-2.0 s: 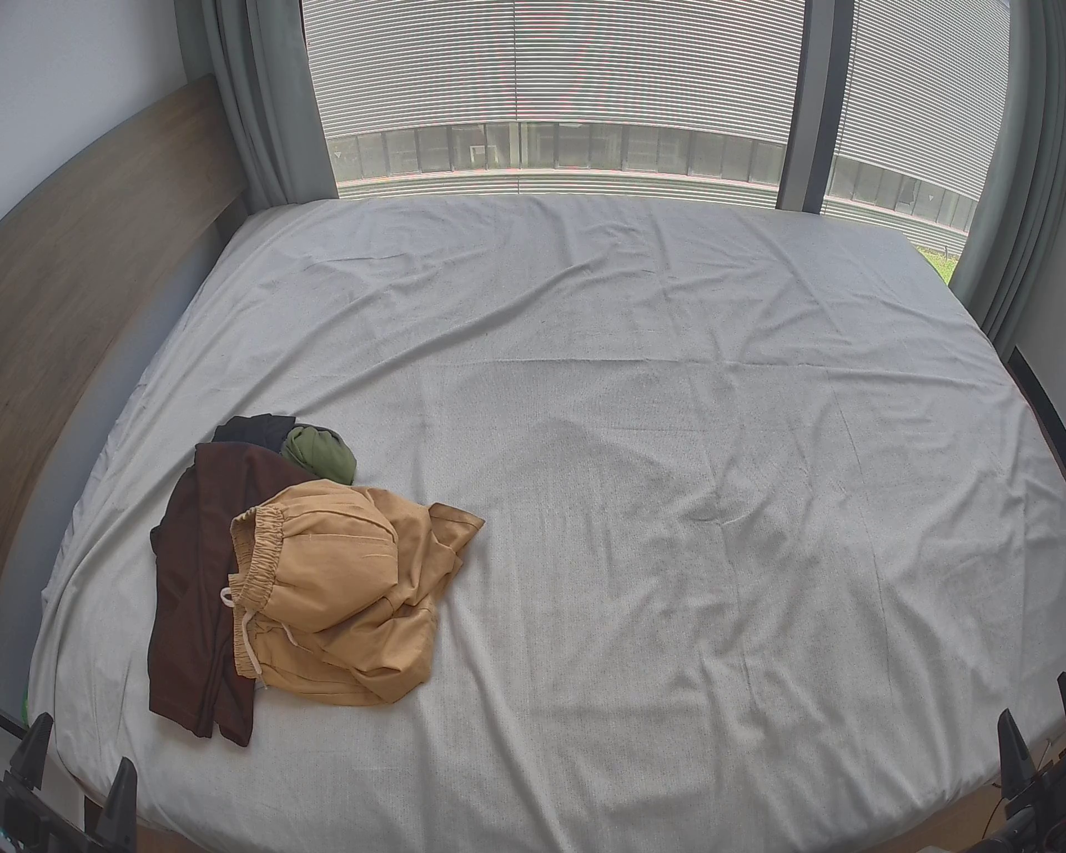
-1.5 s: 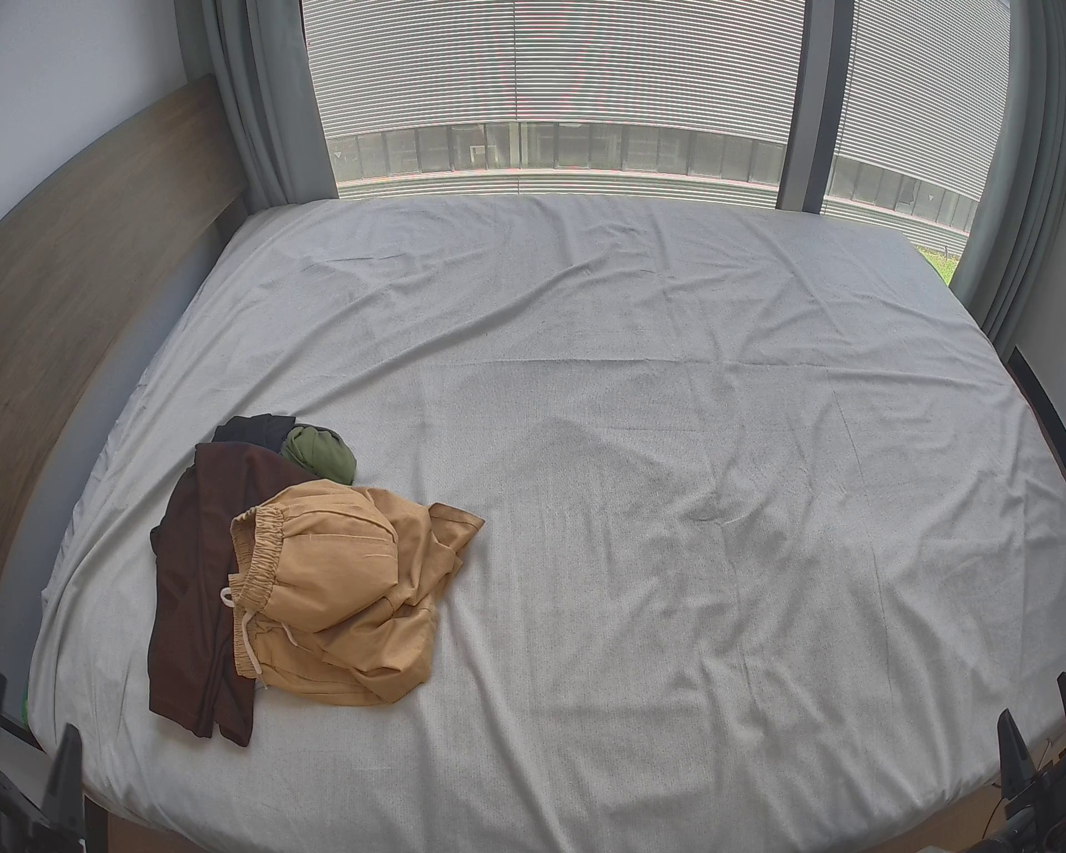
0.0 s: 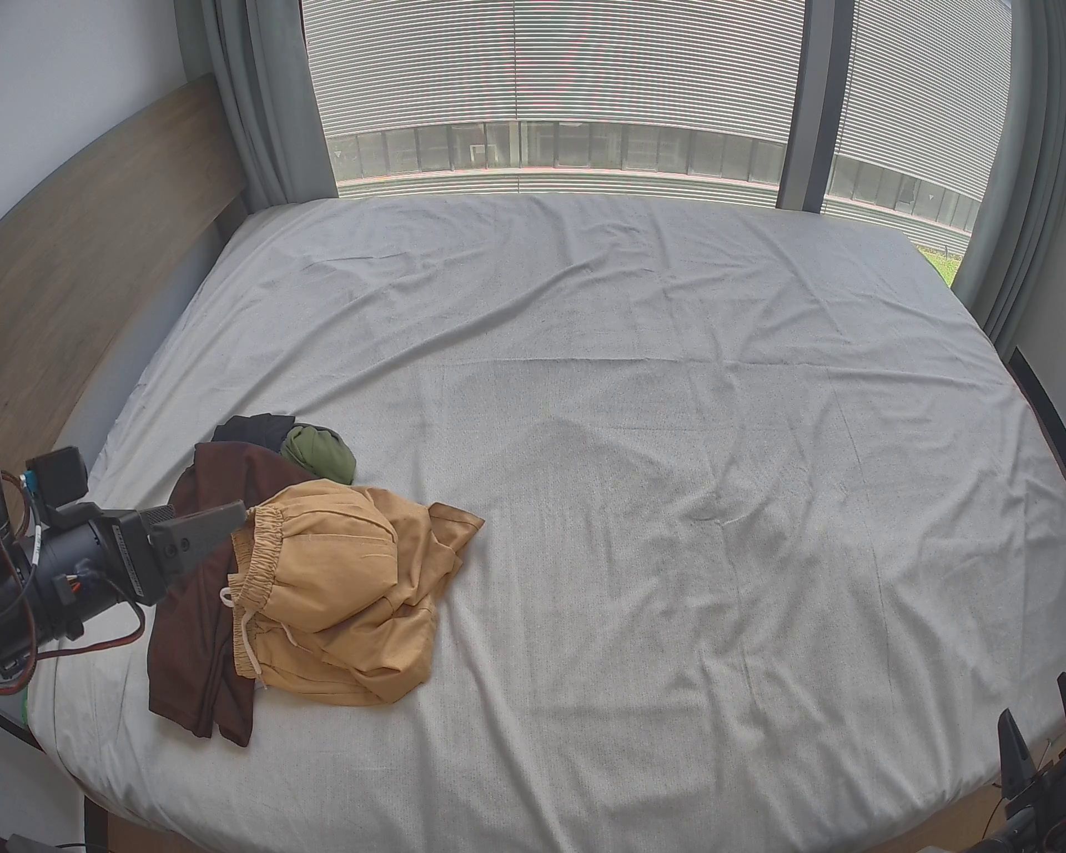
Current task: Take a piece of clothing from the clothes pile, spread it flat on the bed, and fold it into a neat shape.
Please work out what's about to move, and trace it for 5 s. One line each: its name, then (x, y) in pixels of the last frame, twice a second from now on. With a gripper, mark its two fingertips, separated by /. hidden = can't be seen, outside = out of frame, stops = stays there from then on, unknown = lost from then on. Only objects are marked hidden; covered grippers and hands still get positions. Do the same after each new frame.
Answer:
tan drawstring shorts: (341, 591) (341, 591) (341, 591) (341, 591) (341, 591) (342, 591) (343, 590) (348, 584) (367, 570) (410, 545) (512, 499)
robot's left gripper: (171, 506)/(237, 506) (192, 524)/(254, 517) (210, 528)/(270, 517) (229, 524)/(287, 512) (248, 541)/(303, 526) (267, 536)/(322, 519) (297, 523)/(300, 522) (334, 492)/(337, 491) (385, 455)/(388, 454) (445, 381)/(448, 378) (550, 279)/(553, 275)

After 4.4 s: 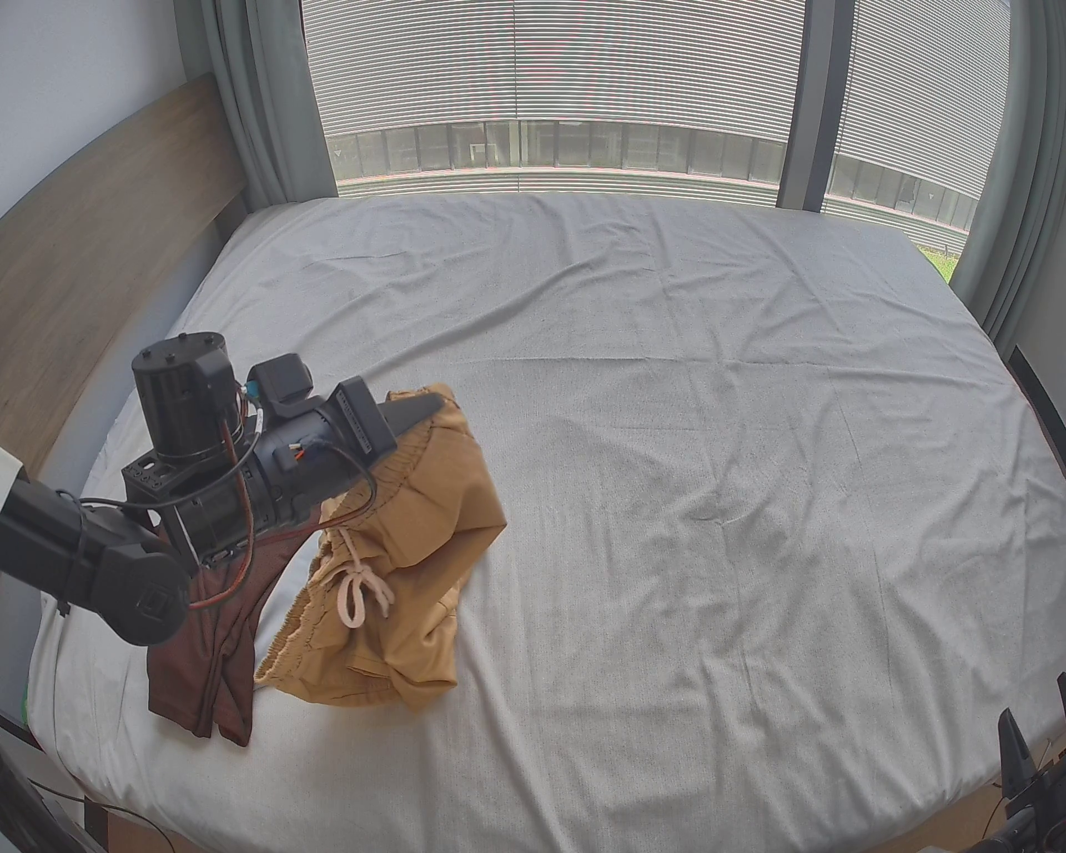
tan drawstring shorts: (390, 555) (492, 508) (594, 462) (610, 479) (577, 512) (554, 508) (535, 491) (530, 486) (528, 474) (527, 454) (530, 450)
robot's left gripper: (434, 402)/(438, 400) (529, 296)/(533, 292) (622, 183)/(625, 177) (604, 233)/(607, 228) (550, 299)/(554, 295) (520, 302)/(523, 299) (478, 267)/(481, 264) (477, 260)/(480, 256) (481, 243)/(484, 239) (491, 212)/(494, 208) (495, 204)/(499, 201)
robot's right gripper: (1010, 706)/(1063, 672) (1010, 706)/(1063, 672) (1010, 706)/(1063, 672) (1010, 706)/(1063, 672) (1010, 706)/(1063, 672) (1009, 707)/(1064, 671) (1042, 678)/outside (1062, 605)/outside (965, 504)/(993, 501) (822, 534)/(874, 531) (706, 612)/(769, 600)

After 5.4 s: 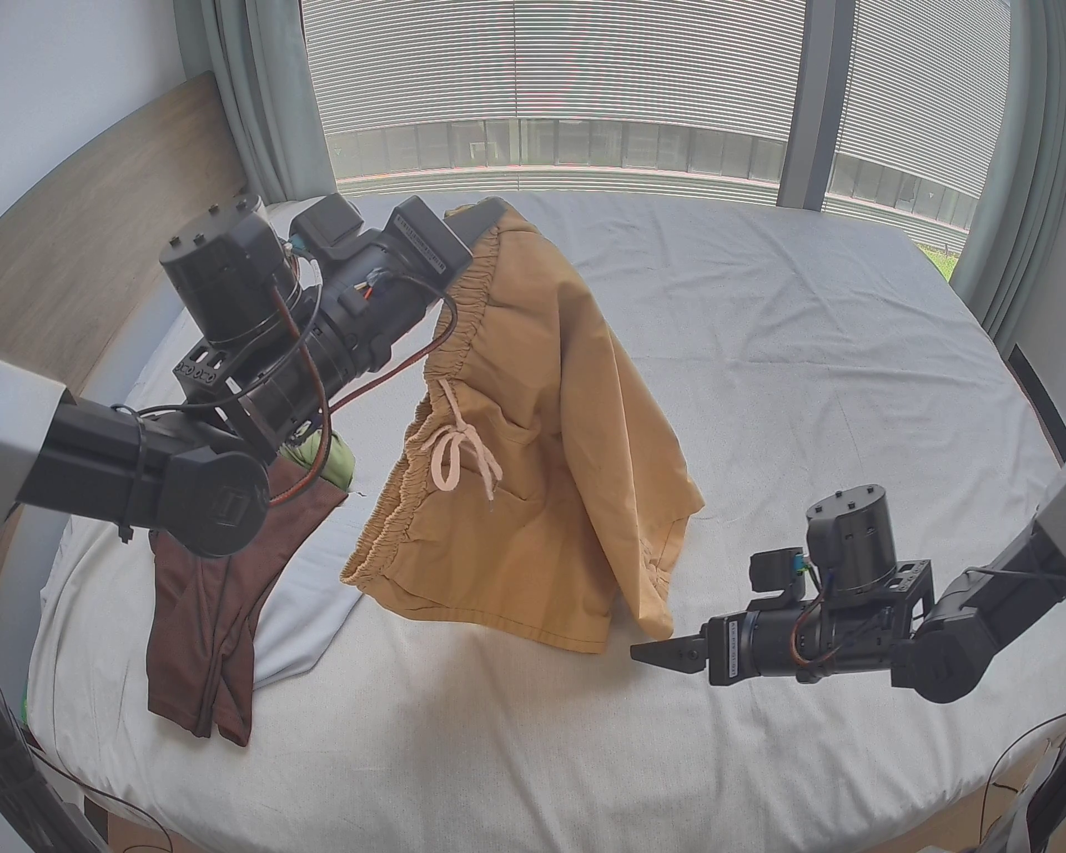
tan drawstring shorts: (530, 450) (530, 451) (529, 451) (528, 450) (527, 451) (539, 460) (561, 479) (588, 503) (571, 525) (553, 532) (540, 534)
robot's left gripper: (495, 207)/(498, 203) (495, 208)/(498, 205) (495, 207)/(498, 204) (493, 204)/(496, 201) (490, 207)/(494, 203) (485, 224)/(488, 221) (481, 238)/(484, 234) (491, 285)/(494, 282) (459, 336)/(462, 333) (410, 343)/(412, 340) (382, 341)/(384, 338)
robot's right gripper: (636, 642)/(704, 627) (588, 642)/(657, 630) (556, 638)/(624, 632) (553, 609)/(618, 611) (556, 608)/(604, 611) (611, 613)/(614, 613) (708, 573)/(711, 573) (745, 586)/(748, 586) (705, 622)/(707, 622) (681, 619)/(722, 617) (676, 611)/(740, 610)

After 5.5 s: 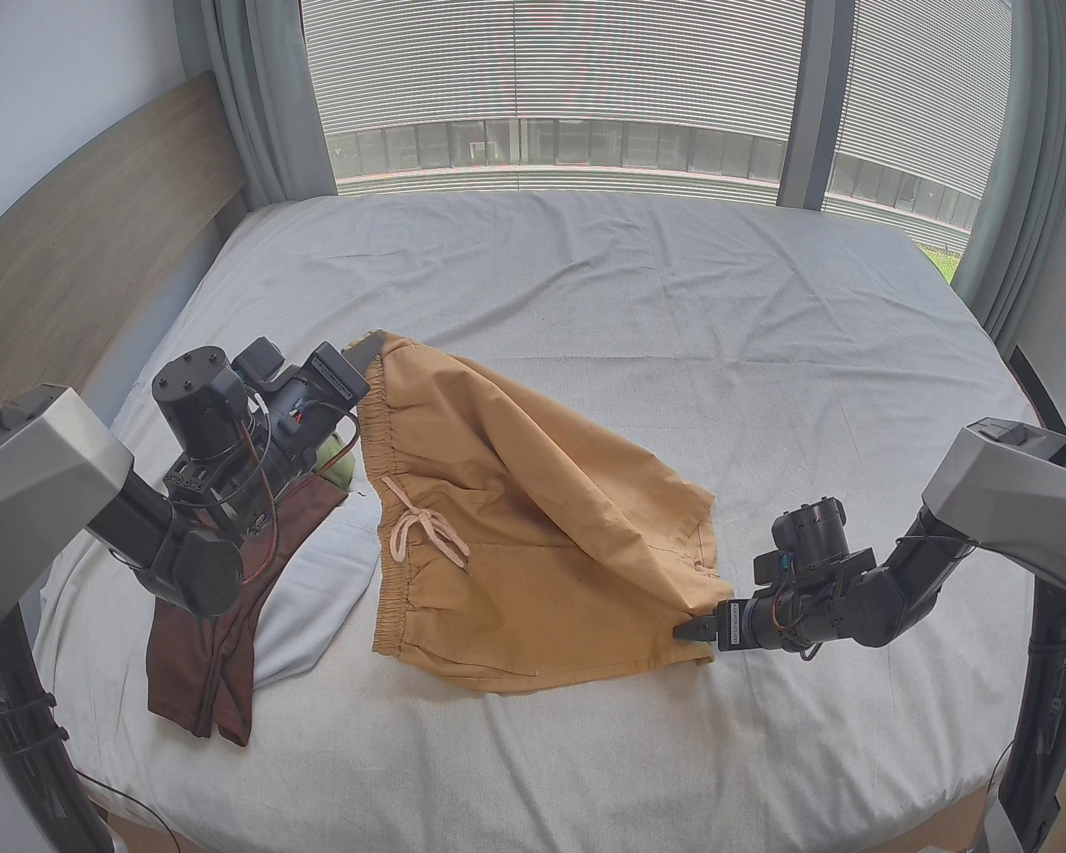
robot's left gripper: (376, 339)/(378, 336) (379, 335)/(382, 332) (382, 333)/(384, 330) (383, 329)/(385, 327) (387, 329)/(390, 327) (391, 339)/(393, 336) (391, 345)/(394, 342) (390, 344)/(393, 341) (390, 341)/(393, 339) (392, 345)/(394, 343) (401, 380)/(404, 378)
robot's right gripper: (677, 626)/(740, 624) (690, 653)/(752, 641) (697, 664)/(758, 645) (711, 649)/(737, 640) (731, 630)/(735, 629) (761, 623)/(765, 622) (737, 662)/(774, 647) (742, 619)/(795, 597) (750, 572)/(799, 550) (695, 523)/(741, 535) (661, 540)/(708, 556)

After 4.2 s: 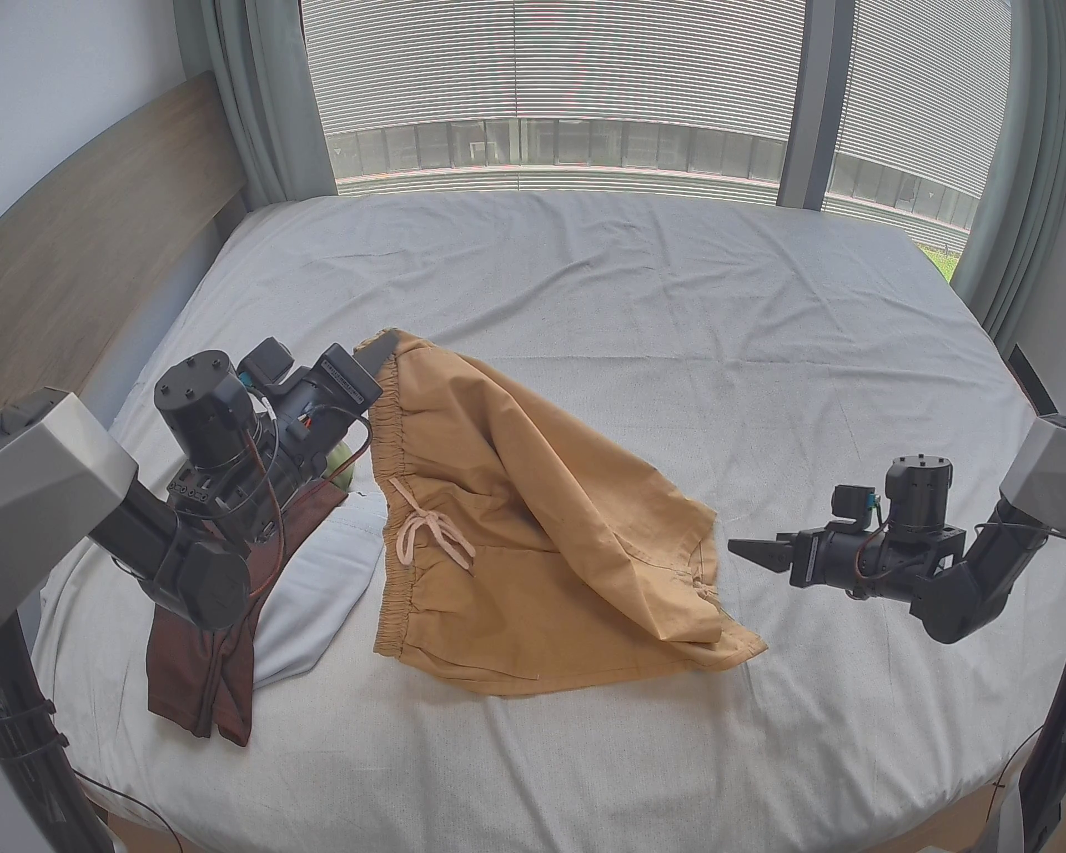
robot's left gripper: (390, 337)/(393, 335) (396, 360)/(398, 358) (401, 380)/(404, 379) (401, 379)/(404, 377) (401, 382)/(403, 381) (401, 383)/(403, 381) (401, 381)/(403, 379) (396, 356)/(399, 354) (376, 345)/(378, 343) (371, 367)/(374, 365) (374, 374)/(377, 372)
robot's right gripper: (733, 541)/(781, 533) (679, 528)/(725, 542) (657, 547)/(705, 563) (637, 556)/(685, 573) (623, 536)/(669, 555) (620, 541)/(666, 559) (643, 552)/(645, 553) (666, 505)/(668, 506) (712, 459)/(714, 460) (728, 433)/(730, 434) (746, 406)/(747, 407)

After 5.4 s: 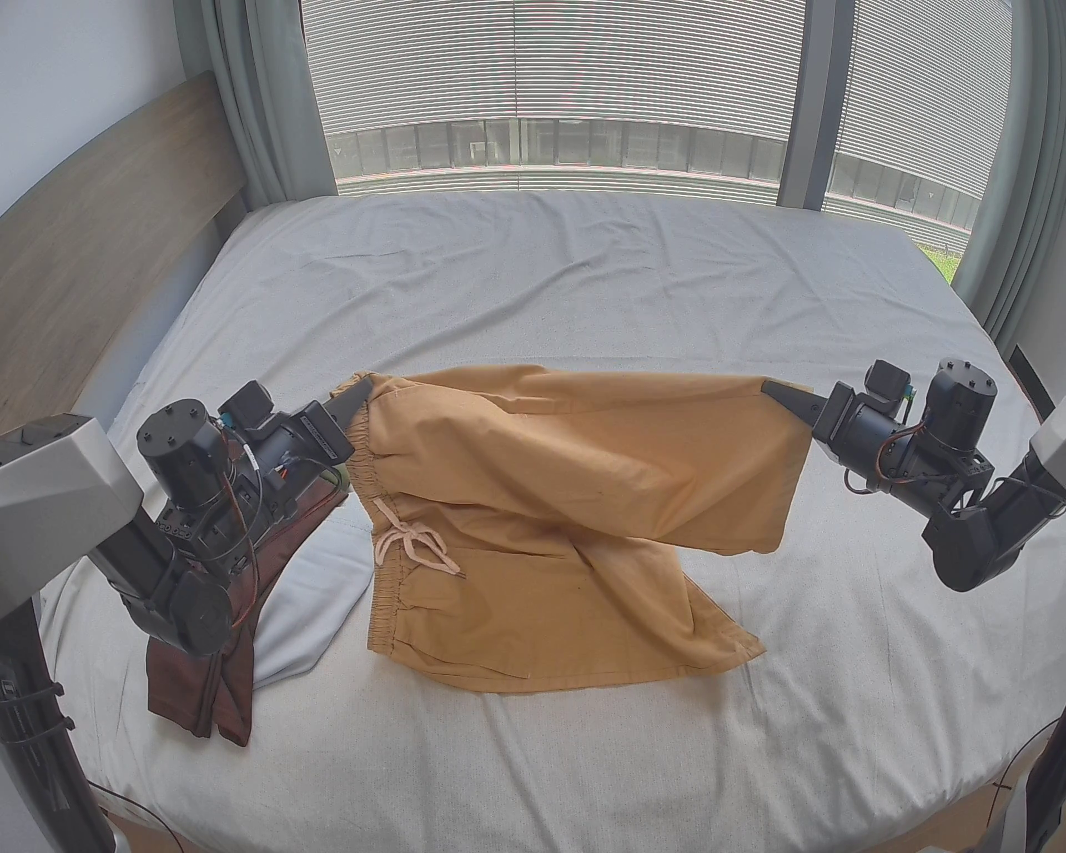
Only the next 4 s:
robot's left gripper: (365, 383)/(368, 382) (358, 403)/(361, 402) (351, 408)/(354, 407) (346, 406)/(349, 405) (330, 396)/(333, 395) (340, 385)/(344, 384) (353, 393)/(356, 393) (356, 391)/(359, 390) (361, 388)/(364, 388)
robot's right gripper: (767, 382)/(768, 384) (791, 364)/(792, 365) (803, 358)/(804, 360) (805, 357)/(806, 358) (791, 344)/(792, 346) (772, 361)/(774, 363) (754, 364)/(756, 365) (742, 365)/(743, 366) (731, 364)/(732, 365)

